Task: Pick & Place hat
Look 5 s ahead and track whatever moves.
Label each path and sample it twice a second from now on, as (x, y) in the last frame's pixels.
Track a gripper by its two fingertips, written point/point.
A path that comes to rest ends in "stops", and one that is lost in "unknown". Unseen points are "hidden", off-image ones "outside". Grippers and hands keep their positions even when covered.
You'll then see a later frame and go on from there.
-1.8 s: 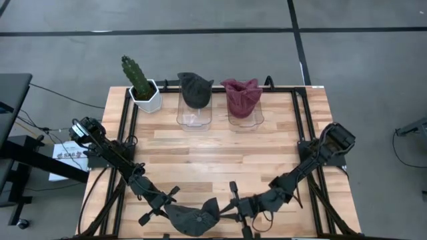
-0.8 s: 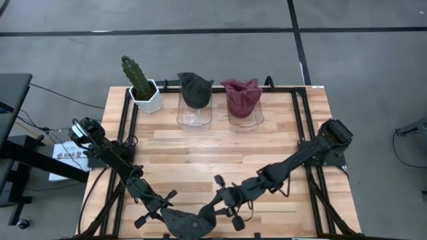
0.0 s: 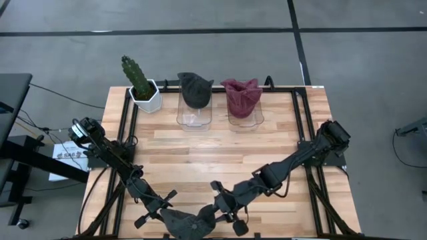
dark grey baseball cap: (189, 223) (189, 221) (189, 221) (193, 213) (196, 207) (199, 203) (196, 200) (199, 194) (213, 197) (211, 198) (206, 197)
robot's left gripper: (171, 226)/(170, 227) (173, 224)/(173, 225) (173, 224)/(173, 224) (178, 218)/(178, 219) (188, 206)/(186, 210) (182, 203)/(177, 211) (175, 197)/(169, 205) (176, 180)/(173, 190) (181, 173)/(178, 182) (185, 170)/(181, 178) (192, 179)/(186, 186)
robot's right gripper: (209, 223)/(207, 218) (210, 225)/(208, 220) (213, 230)/(209, 222) (208, 221)/(205, 213) (205, 211)/(205, 211) (207, 202)/(207, 202) (209, 201)/(209, 201) (209, 203)/(209, 203) (210, 204)/(210, 204) (204, 196)/(204, 196) (203, 198)/(203, 198)

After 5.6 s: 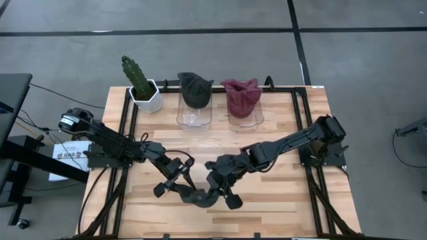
dark grey baseball cap: (200, 195) (210, 199) (215, 200) (207, 193) (208, 198) (207, 195) (203, 193) (203, 193) (202, 193) (201, 186) (200, 167)
robot's left gripper: (195, 190)/(188, 197) (195, 190)/(188, 197) (197, 186)/(191, 193) (198, 186)/(192, 193) (199, 184)/(193, 192) (199, 184)/(193, 192) (196, 187)/(195, 188) (196, 188)/(196, 188) (195, 188)/(195, 189) (197, 185)/(196, 185) (197, 171)/(197, 171)
robot's right gripper: (207, 198)/(207, 198) (208, 198)/(208, 198) (210, 202)/(210, 202) (207, 197)/(207, 197) (202, 192)/(202, 192) (203, 192)/(203, 192) (202, 192)/(202, 192) (202, 192)/(200, 187) (208, 199)/(205, 187) (224, 197)/(222, 190) (246, 193)/(246, 189)

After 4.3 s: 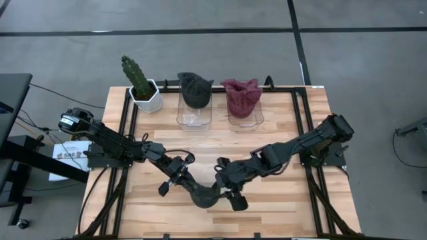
dark grey baseball cap: (202, 193) (200, 174) (199, 155) (195, 132) (191, 113) (193, 105) stops
robot's left gripper: (195, 188)/(195, 188) (199, 176)/(199, 176) (188, 160)/(188, 160) (185, 128)/(185, 128) (179, 107)/(179, 108) (186, 91)/(186, 91) (188, 92)/(187, 93) (191, 92)/(191, 93) (191, 94)/(191, 94) (192, 90)/(191, 95) (193, 90)/(191, 97)
robot's right gripper: (215, 199)/(212, 190) (239, 192)/(238, 188) (244, 186)/(244, 182) (234, 179)/(234, 176) (228, 171)/(228, 168) (229, 178)/(229, 175) (232, 185)/(233, 183) stops

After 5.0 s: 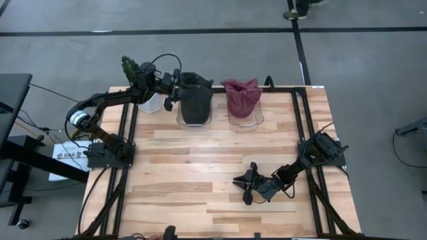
robot's left gripper: (193, 90)/(191, 97) (189, 117)/(186, 122) (179, 141)/(177, 145) (173, 157)/(170, 161) (169, 153)/(166, 157) (171, 148)/(168, 152) (171, 147)/(168, 152) (169, 151)/(166, 155) (151, 148)/(148, 153) stops
robot's right gripper: (233, 182)/(233, 180) (231, 181)/(232, 178) (232, 184)/(232, 181) (254, 166)/(253, 163) (261, 153)/(261, 150) stops

